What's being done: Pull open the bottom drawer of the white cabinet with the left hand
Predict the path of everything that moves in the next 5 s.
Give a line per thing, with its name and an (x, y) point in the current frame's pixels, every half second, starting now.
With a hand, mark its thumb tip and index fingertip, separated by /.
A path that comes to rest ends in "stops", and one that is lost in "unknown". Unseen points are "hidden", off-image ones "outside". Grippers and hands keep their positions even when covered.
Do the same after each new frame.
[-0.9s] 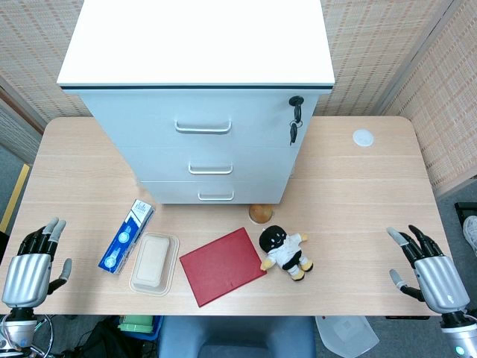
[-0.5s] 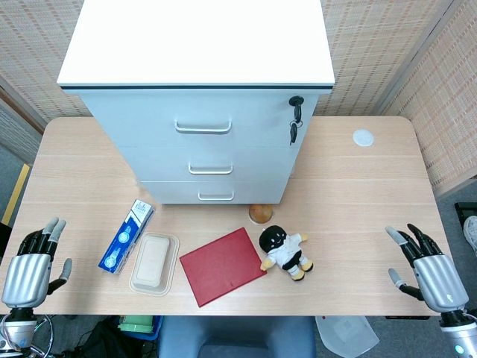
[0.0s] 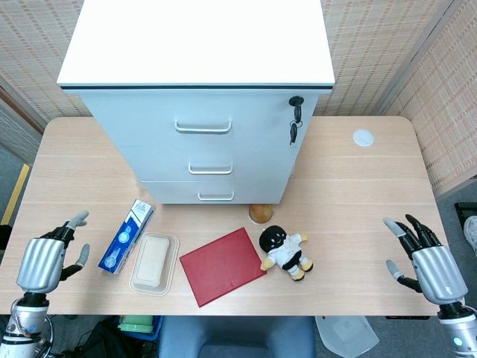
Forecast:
white drawer with handle: (214, 192) (214, 192) (214, 192) (214, 192) (214, 192) (214, 193) (214, 196) (214, 199) (214, 201) (214, 203) (214, 206)
left robot hand: (86, 245)/(86, 213) (139, 236)/(152, 216) (174, 227)/(188, 206) (200, 218)/(213, 198) (205, 213)/(217, 195) (204, 213)/(214, 197) (202, 217)/(213, 203) (200, 222)/(212, 208) (200, 227)/(211, 213) (199, 232)/(210, 218) (198, 237)/(209, 224)
right robot hand: (388, 262)/(385, 219) (379, 262)/(375, 220) (378, 262)/(373, 220) (379, 261)/(374, 219) (385, 260)/(381, 218) (386, 260)/(382, 218) (383, 260)/(380, 219) (381, 261)/(377, 219) stops

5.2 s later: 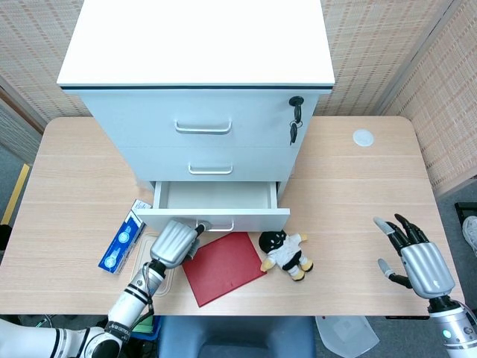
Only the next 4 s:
white drawer with handle: (214, 207) (214, 211) (214, 216) (214, 219) stops
black and white plush doll: (285, 252) (284, 254) (282, 257) (282, 261) stops
left robot hand: (198, 240)/(209, 227) (198, 249)/(210, 236) (198, 258)/(210, 245) (198, 266)/(210, 254) (199, 270)/(210, 258) (185, 264)/(194, 257) (122, 246)/(126, 241) (72, 248)/(73, 234) (63, 259)/(60, 230)
right robot hand: (379, 260)/(375, 219) (379, 260)/(375, 219) (381, 261)/(376, 219) (382, 261)/(376, 219) (382, 261)/(377, 219) (381, 260)/(377, 218) (382, 259)/(378, 217) (384, 257)/(380, 215) (388, 256)/(384, 214)

